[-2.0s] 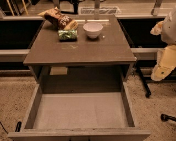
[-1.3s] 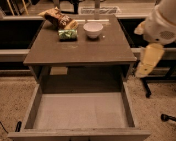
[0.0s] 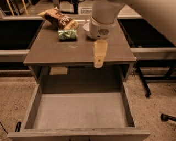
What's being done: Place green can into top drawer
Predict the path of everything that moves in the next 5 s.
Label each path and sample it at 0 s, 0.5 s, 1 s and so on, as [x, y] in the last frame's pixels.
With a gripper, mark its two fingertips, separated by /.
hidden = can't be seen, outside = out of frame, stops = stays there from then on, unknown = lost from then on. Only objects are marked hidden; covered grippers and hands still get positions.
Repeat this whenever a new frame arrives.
robot gripper: [98, 67]/[96, 31] [100, 54]/[98, 28] [101, 50]/[100, 27] [91, 47]/[90, 26] [80, 46]/[79, 26] [72, 45]/[71, 27] [69, 43]/[67, 28] [68, 43]/[66, 29] [68, 42]/[67, 32] [68, 41]/[67, 33] [71, 42]/[68, 34]

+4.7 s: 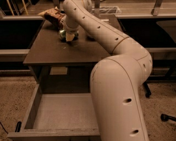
green can: [69, 35] [72, 37] [75, 39] [79, 43] [87, 51] [87, 52] [87, 57] [87, 66] [90, 77] [92, 84] [93, 91]
robot gripper: [68, 41]/[67, 33] [73, 43]/[69, 34] [77, 45]/[70, 35] [83, 50]/[74, 39] [92, 58]/[80, 48] [93, 60]/[81, 49] [91, 65]/[80, 53] [90, 73]/[81, 60] [91, 85]/[86, 70] [91, 91]/[88, 79] [91, 98]/[90, 87]

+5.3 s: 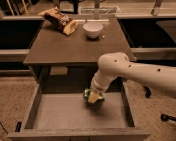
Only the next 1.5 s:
green can: [94, 95] [94, 97] [93, 98] [93, 99]

